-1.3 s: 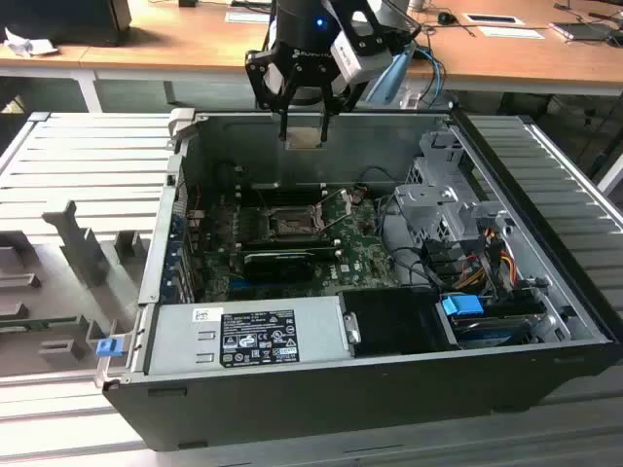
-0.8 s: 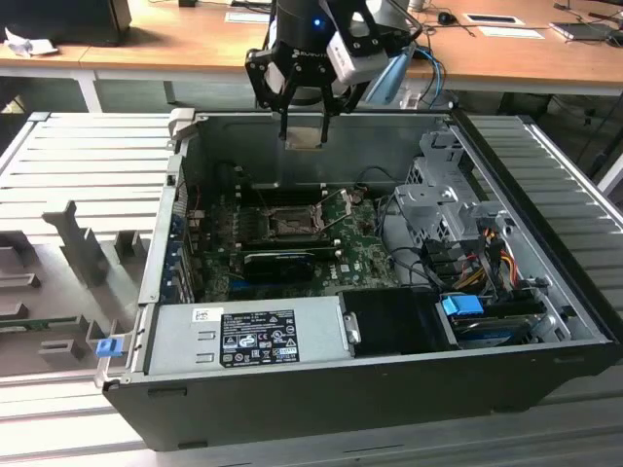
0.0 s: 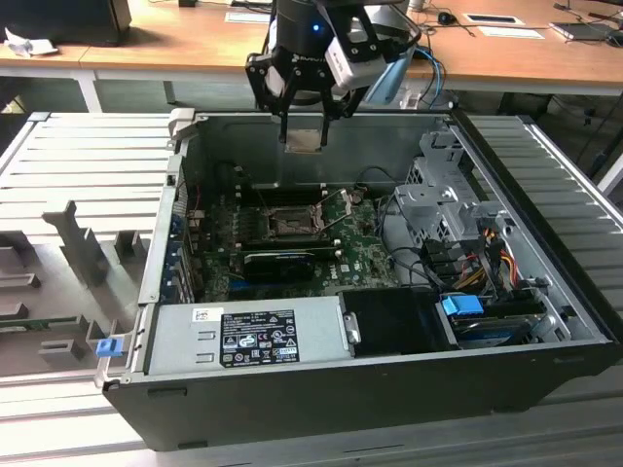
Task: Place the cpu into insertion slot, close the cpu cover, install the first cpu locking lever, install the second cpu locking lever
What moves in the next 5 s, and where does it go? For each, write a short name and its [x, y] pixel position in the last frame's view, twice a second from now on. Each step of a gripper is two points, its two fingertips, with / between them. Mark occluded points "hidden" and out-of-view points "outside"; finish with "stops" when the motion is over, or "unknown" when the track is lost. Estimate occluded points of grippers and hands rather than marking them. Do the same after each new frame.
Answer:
silver square CPU: [303, 141] [303, 142] [303, 142] [303, 143] [303, 145] [303, 147] [304, 149] stops
gripper: [330, 150]/[295, 147] [330, 151]/[295, 149] [331, 152]/[296, 149] [331, 153]/[296, 149] [331, 154]/[297, 148] [332, 157]/[299, 149] [333, 160]/[300, 150] [333, 163]/[301, 153] stops

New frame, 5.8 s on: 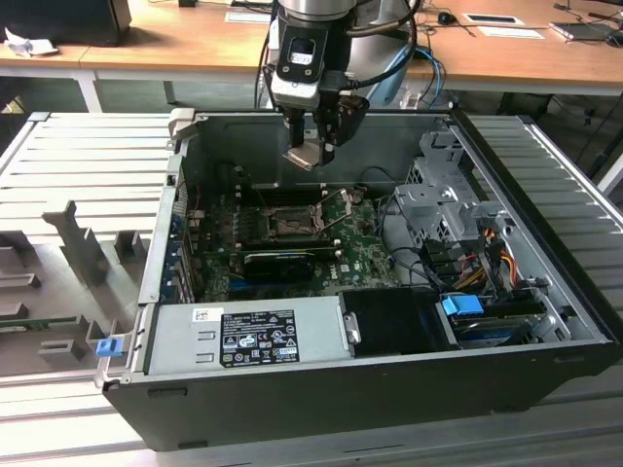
silver square CPU: [305, 156] [305, 156] [306, 157] [306, 158] [307, 160] [307, 160] [307, 162] [307, 166] [306, 171] [305, 176] [305, 183]
gripper: [333, 171]/[307, 155] [333, 173]/[309, 156] [333, 174]/[311, 157] [332, 176]/[313, 157] [332, 178]/[315, 158] [331, 180]/[317, 159] [330, 182]/[319, 161] [329, 187]/[319, 166] [328, 191]/[318, 170] [328, 197]/[318, 176] [327, 204]/[317, 183]

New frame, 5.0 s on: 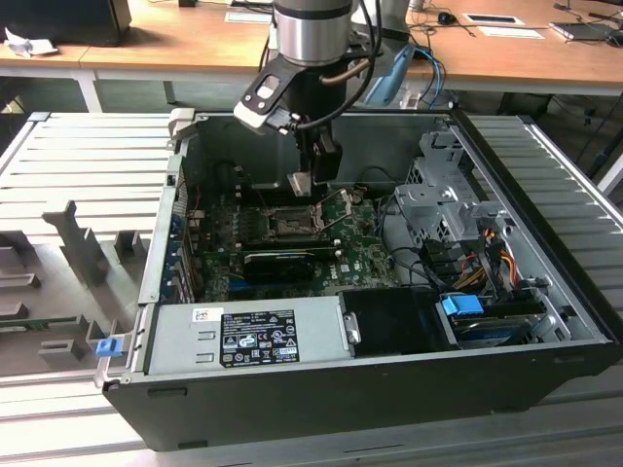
silver square CPU: [305, 183] [304, 190] [304, 195] [304, 197] [304, 199] [304, 200] [304, 201] [304, 205] [303, 210] stops
gripper: [327, 204]/[317, 183] [326, 209]/[317, 188] [324, 217]/[315, 196] [323, 219]/[316, 198] [322, 220]/[317, 199] [322, 222]/[318, 200] [321, 223]/[318, 202] [321, 228]/[319, 206] [321, 232]/[317, 210] [318, 235]/[314, 214] [318, 235]/[314, 214]

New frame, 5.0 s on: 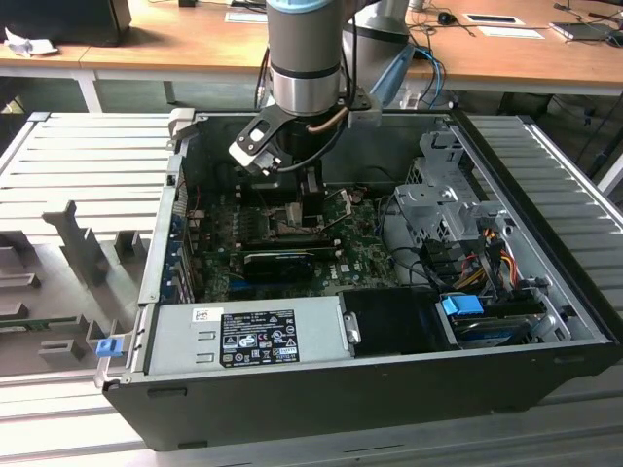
gripper: [318, 235]/[314, 214] [317, 235]/[313, 214] [317, 235]/[313, 214] [316, 232]/[312, 212] [310, 233]/[307, 213] [307, 235]/[305, 214] [305, 236]/[303, 216] [304, 238]/[302, 218] stops

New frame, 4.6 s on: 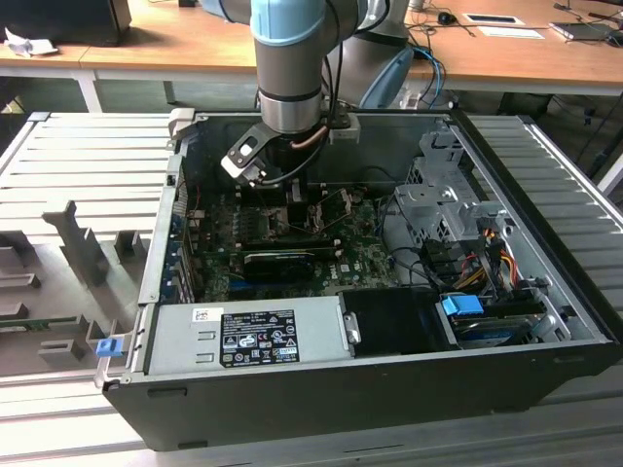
gripper: [304, 241]/[302, 221] [304, 242]/[302, 222] [304, 242]/[302, 222] [305, 243]/[302, 220] [305, 241]/[302, 218] [305, 239]/[302, 217] [304, 232]/[303, 223] [304, 227]/[304, 226] [304, 226]/[304, 226] [307, 226]/[307, 225] [312, 225]/[312, 224]

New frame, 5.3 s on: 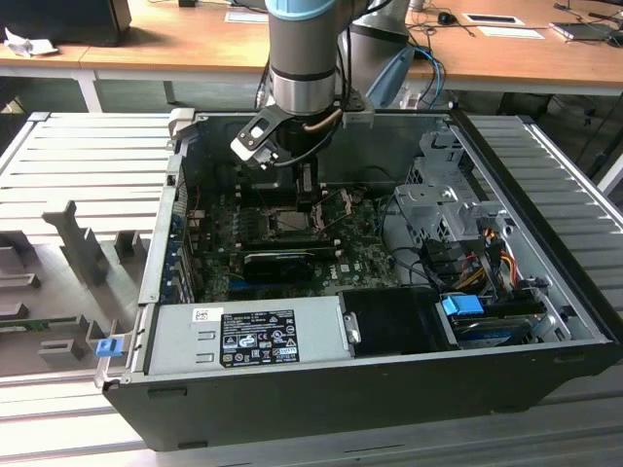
gripper: [312, 221]/[312, 221] [313, 218]/[313, 218] [313, 216]/[313, 215] [313, 213]/[313, 213] [314, 208]/[314, 208] [314, 204]/[314, 204] [314, 202]/[314, 202] [317, 202]/[317, 201] [319, 201]/[319, 201] [322, 201]/[322, 201] [325, 201]/[324, 201]

